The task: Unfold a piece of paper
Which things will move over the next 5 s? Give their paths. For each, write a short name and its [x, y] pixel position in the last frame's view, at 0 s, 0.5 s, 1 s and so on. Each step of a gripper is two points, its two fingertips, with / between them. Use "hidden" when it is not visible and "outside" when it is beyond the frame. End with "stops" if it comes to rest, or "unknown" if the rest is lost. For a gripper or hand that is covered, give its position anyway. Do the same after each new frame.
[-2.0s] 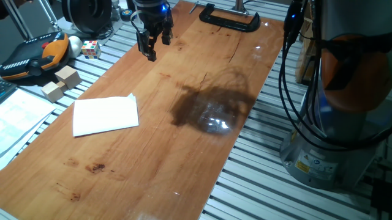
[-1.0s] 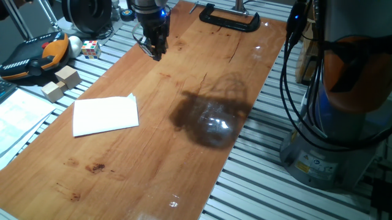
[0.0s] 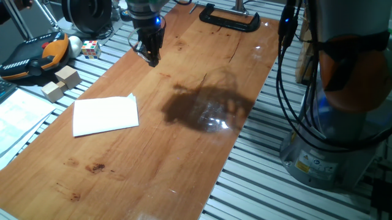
gripper: [155, 63]/[155, 63] [151, 68]/[151, 68] [147, 73]/[147, 73] [142, 77]/[142, 77] [142, 82]/[142, 82] [141, 83]/[141, 83] [141, 84]/[141, 84] [141, 84]/[141, 84] [140, 84]/[140, 84] [135, 86]/[135, 86] [130, 91]/[136, 85]

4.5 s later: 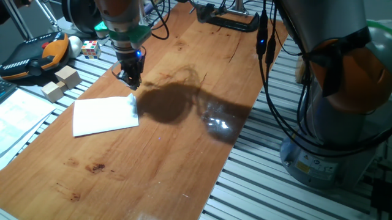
gripper: [134, 87]/[135, 86] [129, 92]/[137, 85] [128, 95]/[136, 87] [128, 97]/[136, 89] [128, 98]/[136, 91] [128, 99]/[135, 92] [130, 97]/[133, 94] [131, 95]/[131, 95] [129, 93]/[129, 93] stops

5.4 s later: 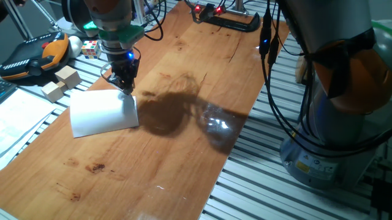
white sheet of paper: [104, 112] [108, 111] [110, 112] [110, 113] [110, 115] stops
gripper: [128, 92]/[128, 92] [131, 87]/[131, 87] [133, 89]/[133, 89] [134, 92]/[134, 92] [135, 98]/[135, 98] [137, 103]/[137, 103] [138, 107]/[138, 107] [137, 110]/[139, 108] [135, 115]/[143, 108] [135, 117]/[145, 106] [136, 117]/[147, 105]

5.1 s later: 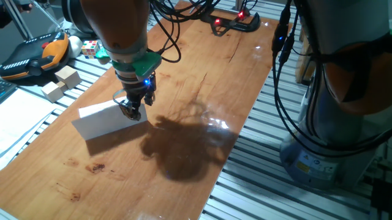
white sheet of paper: [111, 118] [112, 118] [112, 118] [112, 118] [112, 118] [112, 118] [112, 118] [112, 118] [114, 120] [115, 128] [115, 128]
gripper: [137, 117]/[148, 104] [138, 116]/[150, 104] [138, 114]/[151, 102] [137, 111]/[151, 101] [137, 111]/[151, 100] [137, 111]/[151, 100] [135, 111]/[152, 101] [136, 110]/[154, 101] [138, 105]/[157, 96] [134, 112]/[151, 103] [131, 111]/[145, 103]

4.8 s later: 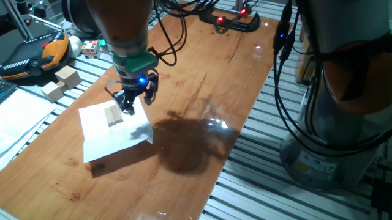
white sheet of paper: [115, 127] [115, 128] [115, 128] [115, 128] [115, 129] [115, 129] [115, 129] [116, 133] stops
gripper: [132, 112]/[147, 103] [134, 111]/[142, 106] [139, 111]/[139, 111] [139, 111]/[139, 111] [139, 111]/[139, 111] [135, 114]/[135, 114] [127, 122]/[127, 122] [125, 127]/[125, 127] stops

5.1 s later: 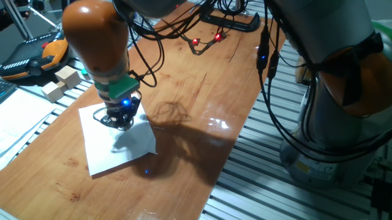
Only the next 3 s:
gripper: [126, 125]/[126, 125] [130, 116]/[130, 116] [132, 104]/[132, 104] [134, 92]/[134, 92] [135, 90]/[135, 90] stops

